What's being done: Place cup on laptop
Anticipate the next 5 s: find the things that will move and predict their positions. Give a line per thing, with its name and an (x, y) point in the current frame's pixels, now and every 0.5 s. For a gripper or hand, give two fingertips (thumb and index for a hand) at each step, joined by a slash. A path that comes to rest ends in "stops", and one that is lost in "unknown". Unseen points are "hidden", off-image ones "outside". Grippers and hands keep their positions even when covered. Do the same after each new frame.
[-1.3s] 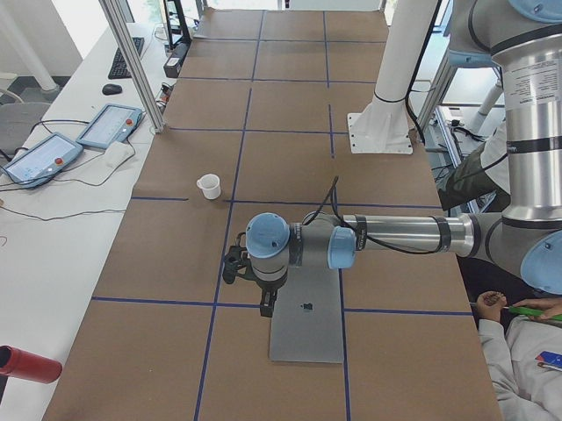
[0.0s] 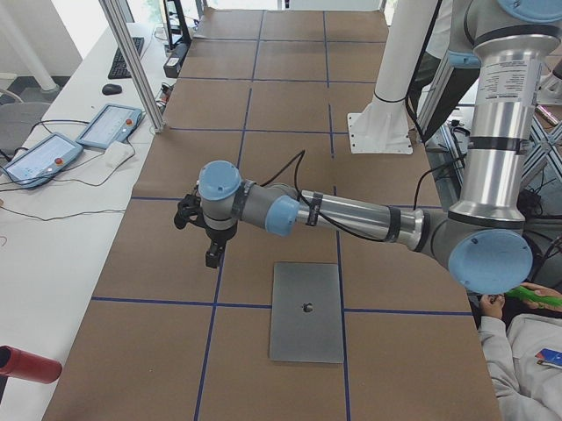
small white cup: hidden (209, 186) (209, 186) (209, 186) (209, 186) (206, 185) (203, 184) (200, 183) (225, 208) (265, 247) (300, 281)
green-handled tool: (527, 296) (513, 295) (508, 295) stops
black robot gripper: (211, 268)/(213, 261) (183, 226)/(179, 221) (172, 198)/(166, 194) (180, 189)/(173, 185) (194, 191)/(188, 187) (194, 189)/(189, 186) (190, 186)/(186, 183) (186, 183)/(183, 181) (209, 210)/(208, 207) (247, 250)/(246, 247) (279, 287)/(280, 283)
human hand on the right: (525, 301)/(518, 286) (518, 304)/(510, 292) (514, 305)/(505, 297) stops

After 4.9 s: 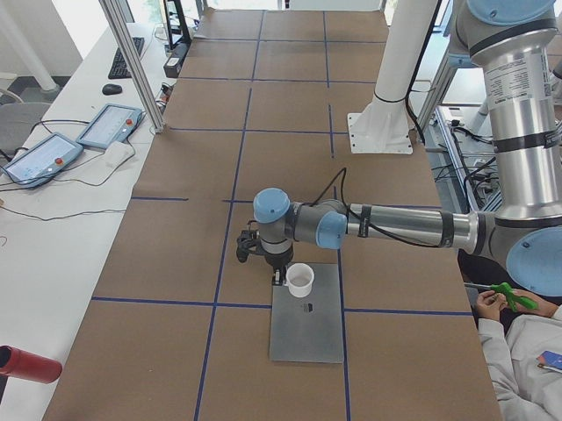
small white cup: (299, 280) (303, 290) (307, 301) stops
black robot gripper: (278, 285)/(279, 282) (283, 299)/(284, 295) (287, 312)/(288, 308) (286, 310)/(287, 305) (284, 310)/(285, 303) (276, 325)/(278, 317) (273, 330)/(275, 322) stops

